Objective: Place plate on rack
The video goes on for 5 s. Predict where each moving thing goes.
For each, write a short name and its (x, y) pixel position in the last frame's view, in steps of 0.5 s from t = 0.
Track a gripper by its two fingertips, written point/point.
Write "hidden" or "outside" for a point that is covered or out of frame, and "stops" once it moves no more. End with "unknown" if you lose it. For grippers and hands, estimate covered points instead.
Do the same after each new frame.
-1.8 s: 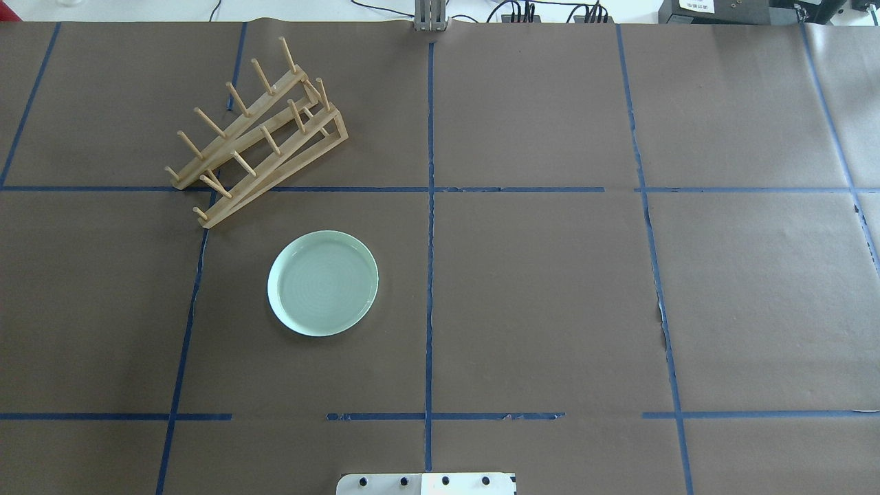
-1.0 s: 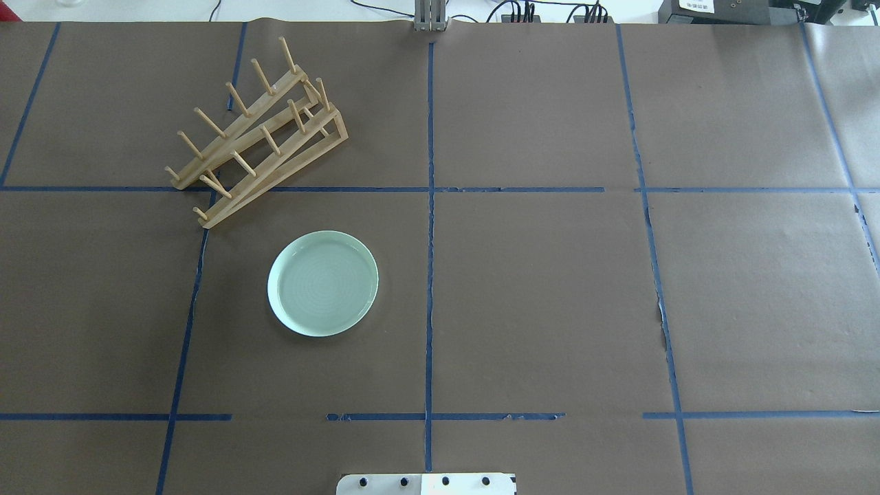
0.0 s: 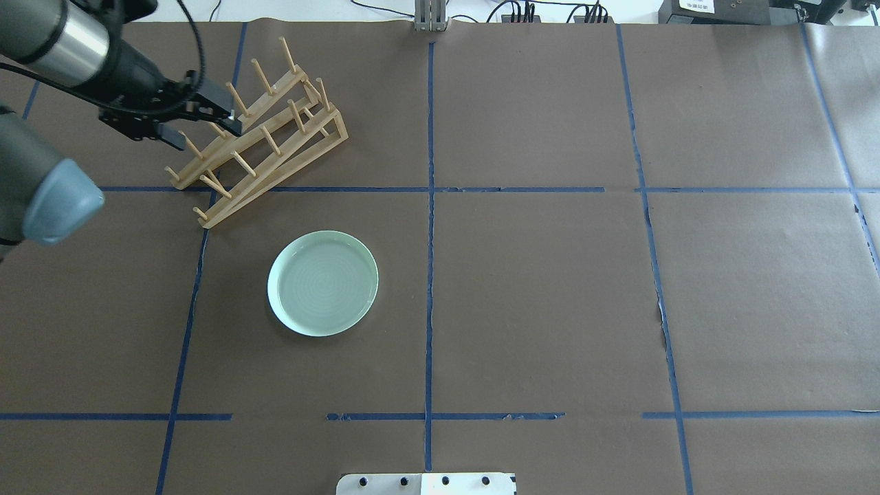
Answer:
pale green plate: (323, 283) (323, 283) (323, 283) (323, 283) (323, 283) (320, 278) (332, 264) (336, 201) (334, 121) (333, 40) (295, 30)
robot's left gripper: (183, 144)/(235, 132) (305, 185)/(361, 171) (333, 236)/(385, 227) (339, 255)/(386, 247) (351, 263)/(386, 258) (367, 263)/(375, 262) (381, 257)/(382, 256) (423, 206)/(424, 206) (422, 76)/(424, 75) outside outside

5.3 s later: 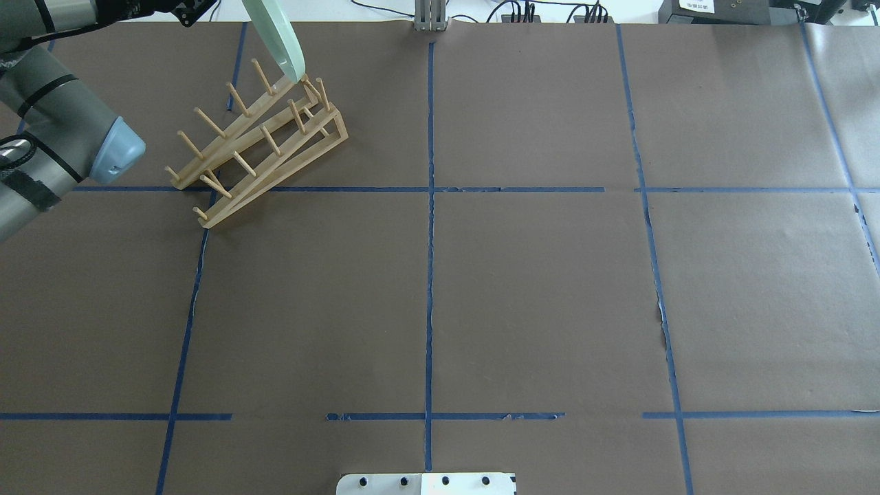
pale green plate: (271, 23) (268, 19) (277, 39) (280, 54) (284, 70) (290, 70) stops
robot's left gripper: outside outside outside (271, 20)/(272, 18) (271, 29)/(271, 28) (269, 41)/(271, 17) (251, 73)/(264, 28) (157, 116)/(189, 93) (11, 126)/(57, 130) outside outside

